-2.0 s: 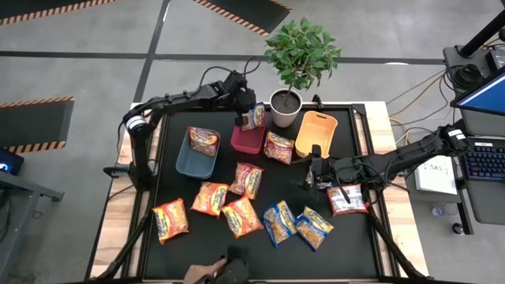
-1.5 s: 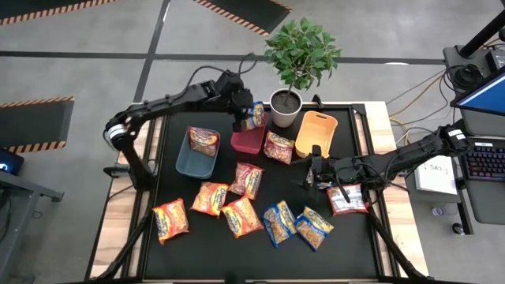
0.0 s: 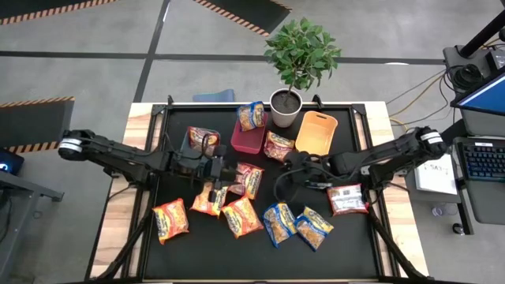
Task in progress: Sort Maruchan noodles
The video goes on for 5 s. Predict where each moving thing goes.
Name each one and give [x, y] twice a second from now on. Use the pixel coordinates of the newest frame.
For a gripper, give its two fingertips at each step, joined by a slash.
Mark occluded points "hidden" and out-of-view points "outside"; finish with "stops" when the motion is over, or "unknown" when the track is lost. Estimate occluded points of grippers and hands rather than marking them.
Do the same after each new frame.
left gripper: [239, 172]/[237, 185] [241, 186]/[238, 197] [240, 186]/[238, 197] [235, 192]/[233, 202] [226, 203]/[223, 209] [220, 200]/[218, 211] [219, 189]/[218, 200] [219, 185]/[220, 195] [219, 179]/[219, 189] stops
right gripper: [278, 166]/[279, 183] [268, 165]/[272, 179] [267, 158]/[273, 171] [266, 154]/[275, 164] [266, 147]/[281, 154] [267, 145]/[283, 148] [269, 145]/[284, 144] [272, 147]/[283, 143] [275, 148]/[281, 145] stops

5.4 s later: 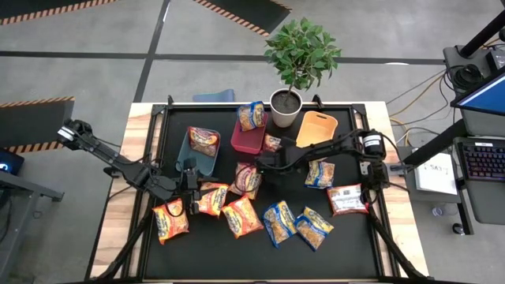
dark red Maruchan noodle packet: [276, 149] [273, 160] [270, 182] stops
left gripper: [219, 179]/[219, 189] [219, 179]/[219, 189] [219, 179]/[219, 189] [219, 179]/[219, 189] [223, 179]/[222, 189] [234, 181]/[232, 189] [246, 181]/[245, 189] [255, 179]/[254, 187] [258, 173]/[258, 185] [261, 175]/[261, 188] [264, 178]/[263, 189]
right gripper: [275, 151]/[280, 148] [271, 161]/[277, 158] [268, 183]/[274, 180] [268, 183]/[274, 180] [271, 176]/[274, 189] [281, 178]/[282, 194] [278, 181]/[278, 195] stops

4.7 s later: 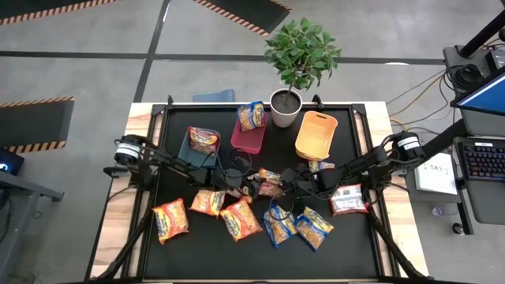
dark red Maruchan noodle packet: [269, 183] [270, 184] [271, 185] [272, 185] [266, 183] [262, 189] [257, 196] [253, 198] [246, 181] [235, 161] [210, 144]
left gripper: [263, 177]/[262, 189] [264, 178]/[263, 189] [266, 179]/[265, 188] [267, 179]/[266, 187] [262, 181]/[261, 185] [254, 185]/[254, 189] [247, 189]/[247, 193] [247, 187]/[246, 196] [228, 170]/[226, 185] [207, 152]/[204, 167] [190, 133]/[190, 147]
right gripper: [275, 185]/[275, 190] [278, 183]/[278, 191] [280, 180]/[280, 193] [282, 177]/[282, 194] [293, 167]/[293, 185] [279, 172]/[280, 191] [264, 177]/[267, 198] [260, 186]/[262, 196] [255, 175]/[255, 180] [244, 159]/[244, 163] [217, 144]/[217, 148]

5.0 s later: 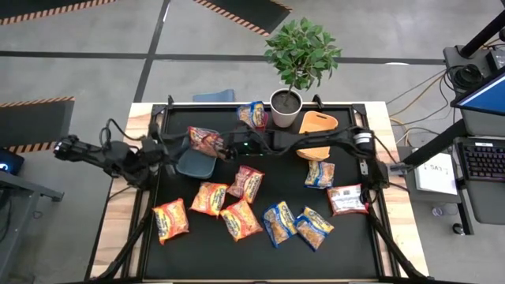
dark red Maruchan noodle packet: [210, 144] [207, 146] [203, 147] [201, 153] [200, 158] stops
blue Maruchan noodle packet: [279, 223] [279, 223] [279, 223] [279, 223] [279, 223] [279, 223] [279, 223] [279, 223] [279, 223] [271, 216] [269, 198]
left gripper: [190, 133]/[190, 147] [189, 132]/[190, 146] [188, 132]/[189, 145] [188, 132]/[189, 145] [188, 132]/[190, 145] [192, 136]/[194, 148] [204, 141]/[205, 154] [215, 146]/[215, 159] [218, 152]/[223, 162] [225, 155]/[228, 166] [231, 162]/[234, 173]
right gripper: [217, 144]/[217, 148] [210, 145]/[211, 149] [203, 146]/[204, 150] [200, 145]/[202, 154] [202, 150]/[206, 164] [224, 177]/[229, 187] [249, 192]/[255, 204] [273, 207]/[280, 220] [275, 213]/[279, 218] [271, 205]/[274, 209] [267, 188]/[270, 192]

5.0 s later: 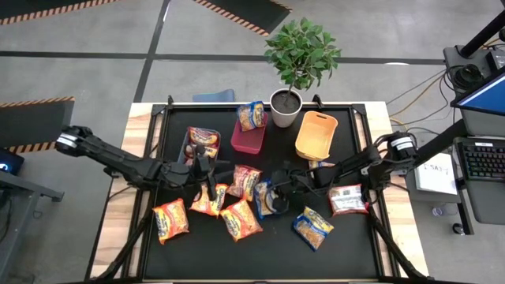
left gripper: [231, 162]/[234, 173] [240, 171]/[242, 183] [250, 180]/[250, 193] [258, 188]/[257, 202] [261, 191]/[259, 205] [262, 192]/[260, 206] [262, 192]/[260, 206] [262, 192]/[260, 206] [262, 190]/[260, 205] [261, 188]/[260, 203] [260, 186]/[260, 202]
right gripper: [267, 188]/[270, 192] [271, 187]/[273, 191] [274, 186]/[276, 190] [277, 185]/[279, 189] [278, 185]/[279, 189] [276, 186]/[277, 190] [272, 187]/[273, 191] [268, 189]/[270, 193] [267, 191]/[269, 195] [268, 194]/[269, 198] [269, 197]/[270, 201]

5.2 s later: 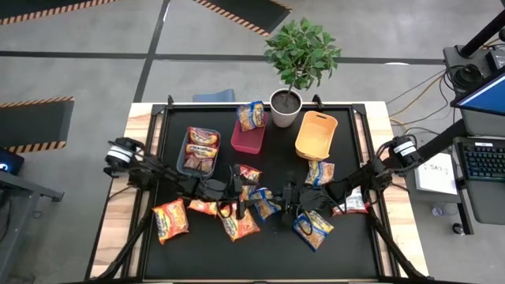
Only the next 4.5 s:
blue Maruchan noodle packet: [264, 203] [264, 203] [266, 205] [267, 203] [259, 187] [254, 167] [250, 146] [247, 126] [248, 131] [249, 133]
left gripper: [260, 185]/[260, 201] [263, 188]/[261, 201] [263, 194]/[262, 200] [262, 195]/[261, 199] [252, 180]/[252, 184] [250, 160]/[249, 164] [250, 140]/[248, 143] [249, 120]/[247, 123] [253, 116]/[244, 128] [255, 130]/[247, 145]
right gripper: [270, 198]/[270, 202] [270, 198]/[270, 202] [269, 198]/[270, 203] [273, 192]/[272, 205] [281, 180]/[280, 196] [283, 176]/[282, 194] stops

